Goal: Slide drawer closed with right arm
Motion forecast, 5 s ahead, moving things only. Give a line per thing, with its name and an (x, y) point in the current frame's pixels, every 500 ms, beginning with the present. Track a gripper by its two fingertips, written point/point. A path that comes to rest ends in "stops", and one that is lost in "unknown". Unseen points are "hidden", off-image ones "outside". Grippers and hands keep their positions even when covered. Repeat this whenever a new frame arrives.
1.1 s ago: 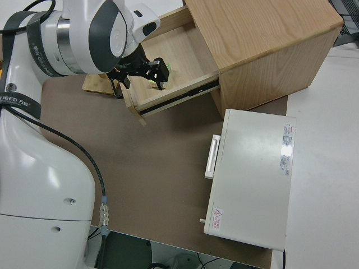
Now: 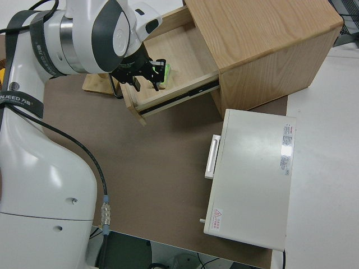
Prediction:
wooden drawer with black handle: (165, 64) (165, 64) (165, 64) (165, 64) (165, 64) (165, 64) (165, 64) (166, 63) (172, 61) (191, 53) (210, 45)
small green tissue pack: (160, 76) (160, 76) (160, 76) (160, 76) (160, 76) (160, 76) (160, 75) (161, 75) (166, 73) (185, 66) (203, 58)
black robot gripper: (139, 91)/(157, 91) (130, 93)/(142, 92) (121, 95)/(126, 94) (109, 96)/(112, 95) (96, 97)/(100, 96) (83, 98)/(87, 97) (88, 96)/(91, 94) (101, 91)/(104, 90) (116, 87)/(119, 85) (135, 82)/(139, 80) (155, 77)/(158, 75)

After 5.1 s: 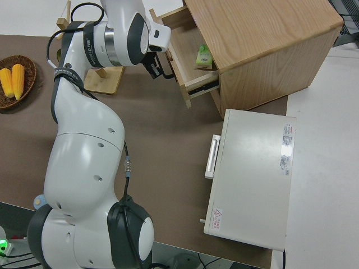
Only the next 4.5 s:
wooden drawer with black handle: (212, 44) (227, 39) (236, 35) (241, 32) stops
black robot gripper: (158, 77)/(161, 75) (178, 77)/(181, 75) (188, 77)/(192, 74) (195, 76)/(199, 74) (195, 76)/(199, 74) (182, 79)/(185, 78) (168, 82)/(171, 81) (158, 85)/(161, 85) (154, 89)/(157, 89) (149, 93)/(153, 93)

